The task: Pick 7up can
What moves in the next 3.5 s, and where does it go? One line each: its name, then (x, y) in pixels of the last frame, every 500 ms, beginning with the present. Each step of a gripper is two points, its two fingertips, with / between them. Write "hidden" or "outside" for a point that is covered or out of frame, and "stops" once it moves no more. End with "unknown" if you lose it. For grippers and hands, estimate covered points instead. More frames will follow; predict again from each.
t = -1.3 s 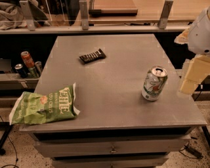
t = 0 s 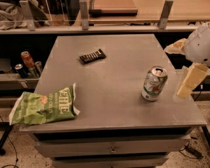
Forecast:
green and white 7up can: (155, 83) (155, 83) (155, 83) (155, 83) (155, 83) (155, 83) (155, 82) (157, 74)
robot gripper: (165, 50)/(177, 100) (163, 52)/(176, 100) (159, 54)/(172, 100) (153, 57)/(167, 101) (148, 62)/(159, 98) (147, 69)/(152, 91) (147, 69)/(151, 89) (148, 62)/(153, 82)

